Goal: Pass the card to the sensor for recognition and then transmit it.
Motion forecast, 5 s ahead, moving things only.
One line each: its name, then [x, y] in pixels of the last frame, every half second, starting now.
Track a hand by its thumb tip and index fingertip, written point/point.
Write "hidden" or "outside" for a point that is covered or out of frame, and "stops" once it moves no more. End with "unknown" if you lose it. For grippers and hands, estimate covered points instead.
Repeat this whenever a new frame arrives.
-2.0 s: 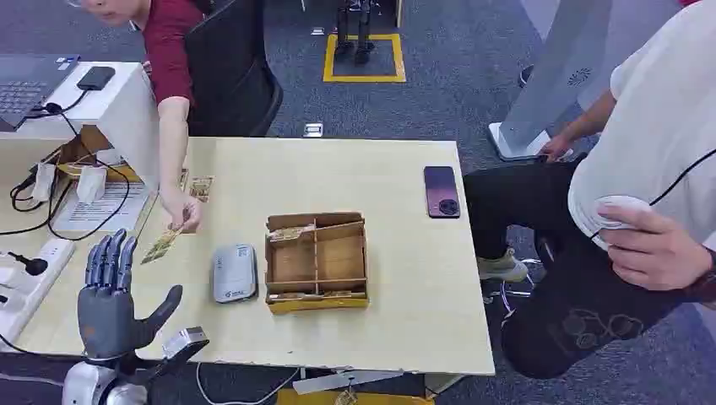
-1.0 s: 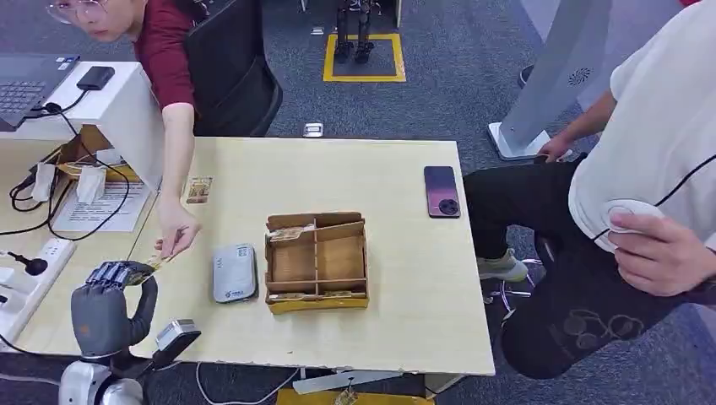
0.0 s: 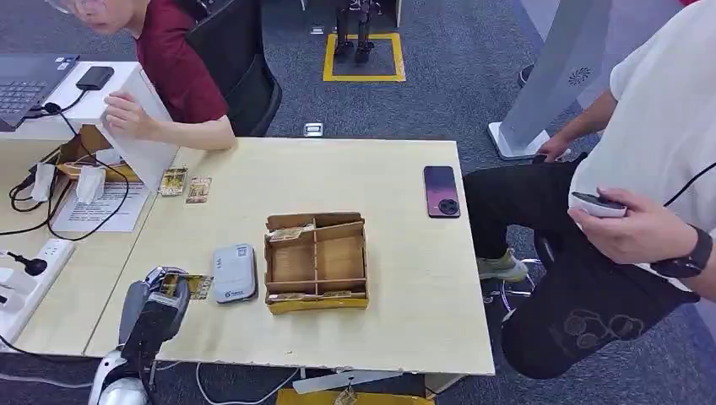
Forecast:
yellow picture card: [188, 286] [196, 280] [204, 273] [211, 273] [215, 279] [206, 264] [182, 227] [156, 205] [151, 195] [135, 186] [149, 184]
white handheld controller: [600, 211] [573, 216] [546, 220] [527, 227] [535, 222] [550, 190] [544, 154] [522, 149] [525, 147] [558, 149] [631, 138]
robot hand: [182, 282]/[179, 272] [191, 275]/[188, 266] [200, 269]/[198, 260] [207, 269]/[204, 259] [209, 274]/[205, 264] [200, 259]/[195, 250] [176, 223]/[171, 214] [148, 202]/[143, 194] [157, 200]/[158, 190] [139, 197]/[113, 173] [157, 203]/[89, 158]
red-shirted person's hand: [112, 97]/[105, 100] [111, 84]/[99, 89] [110, 72]/[93, 79] [112, 62]/[91, 72] [116, 69]/[90, 78] [118, 81]/[88, 84] [126, 75]/[96, 75] [151, 121]/[138, 124] [160, 180]/[160, 192] [149, 178]/[143, 186] [160, 179]/[154, 187]
operator's right hand: [599, 190]/[568, 211] [570, 195]/[543, 217] [542, 200]/[518, 222] [521, 207]/[501, 229] [531, 202]/[507, 222] [553, 171]/[521, 183] [554, 139]/[519, 141] [534, 134]/[500, 135] [537, 131]/[503, 132] [569, 133]/[531, 135] [640, 120]/[606, 120]

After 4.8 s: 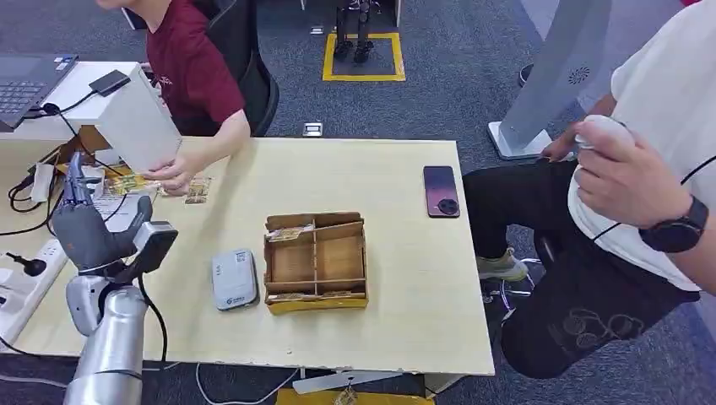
yellow picture card: [132, 182] [173, 186] stops
small black wired device: [110, 83] [110, 83] [107, 83] [105, 84] [100, 85] [92, 88] [91, 91] [89, 93] [97, 78] stops
white handheld controller: [605, 143] [670, 130] [646, 141] [622, 151] [608, 152] [604, 145] [588, 148] [573, 151] [574, 151] [572, 154] [592, 139]
robot hand: [145, 199]/[78, 154] [173, 209]/[105, 162] [211, 261]/[175, 215] [249, 312]/[245, 267] [274, 339]/[288, 294] [279, 332]/[291, 284] [285, 329]/[296, 279] [292, 327]/[302, 274] [293, 328]/[303, 274] [293, 320]/[302, 286] [293, 310]/[299, 285]
red-shirted person's hand: [150, 169]/[142, 176] [174, 195]/[171, 204] [149, 146]/[138, 154] [124, 98]/[104, 104] [106, 68]/[88, 79] [102, 70]/[93, 87] [100, 78]/[88, 86] [98, 86]/[83, 85] [106, 67]/[87, 69] [107, 63]/[91, 67] [110, 63]/[95, 68]
operator's right hand: [614, 125]/[575, 128] [679, 112]/[653, 109] [654, 124]/[628, 122] [628, 136]/[602, 135] [614, 137]/[587, 137] [611, 130]/[583, 131] [596, 133]/[568, 135] [582, 136]/[554, 140] [583, 138]/[555, 141] [582, 142]/[553, 145] [603, 125]/[574, 126]

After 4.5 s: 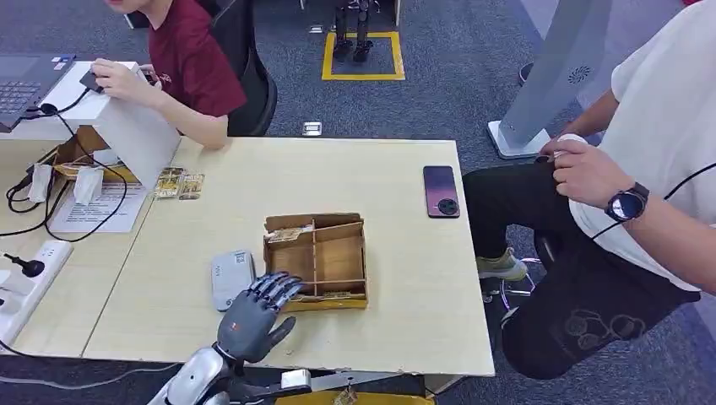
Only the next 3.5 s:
golden picture card: [291, 296] [288, 296] [286, 296] [283, 293] [264, 266] [232, 228] [219, 218] [218, 216]
white handheld controller: [572, 154] [592, 139] [613, 123] [620, 110] [576, 113] [556, 123] [556, 124] [554, 133]
robot hand: [293, 320]/[302, 286] [293, 310]/[299, 285] [293, 300]/[296, 284] [291, 289]/[292, 280] [272, 260]/[272, 251] [243, 223]/[244, 213] [229, 217]/[231, 207] [227, 215]/[228, 202]
red-shirted person's hand: [107, 63]/[91, 67] [110, 63]/[95, 68] [113, 64]/[99, 69] [117, 65]/[105, 67] [126, 65]/[113, 63] [170, 124]/[169, 134] [224, 198]/[228, 212] [231, 206]/[233, 217]
operator's right hand: [582, 142]/[553, 145] [603, 125]/[574, 126] [623, 107]/[595, 107] [630, 94]/[600, 94] [586, 102]/[553, 105] [567, 113]/[534, 116] [567, 114]/[535, 117] [565, 120]/[531, 120]

